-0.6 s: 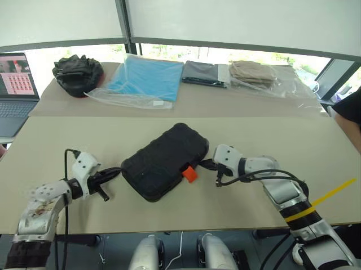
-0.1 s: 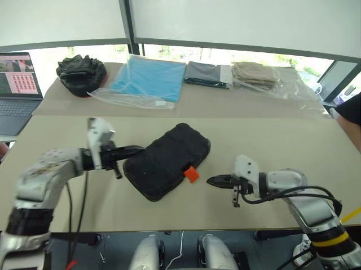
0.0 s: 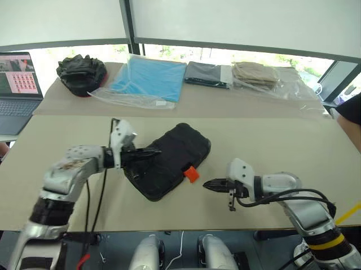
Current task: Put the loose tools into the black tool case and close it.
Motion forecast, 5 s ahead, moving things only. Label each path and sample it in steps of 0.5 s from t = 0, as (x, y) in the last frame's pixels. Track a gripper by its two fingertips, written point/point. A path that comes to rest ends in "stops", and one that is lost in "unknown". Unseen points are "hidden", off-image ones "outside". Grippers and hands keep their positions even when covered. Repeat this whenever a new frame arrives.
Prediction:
black tool case with orange latch: (166, 161) (166, 161) (166, 161) (166, 161) (166, 161) (164, 161) (162, 161) (161, 161) (161, 161) (159, 162) (158, 163)
left gripper: (161, 150)/(160, 152) (166, 150)/(165, 152) (171, 150)/(170, 152) (171, 150)/(170, 152) (170, 151)/(169, 152) (168, 150)/(167, 151) (167, 149)/(166, 150) (166, 149)/(165, 151) (166, 150)/(165, 151) (145, 151)/(149, 160) (124, 152)/(134, 168)
right gripper: (203, 184)/(204, 186) (198, 182)/(199, 184) (194, 181)/(195, 183) (196, 184)/(196, 186) (193, 180)/(194, 182) (190, 177)/(190, 180) (186, 175)/(187, 177) (184, 174)/(185, 176) (181, 176)/(182, 178) (195, 169)/(192, 179) (210, 161)/(204, 180)

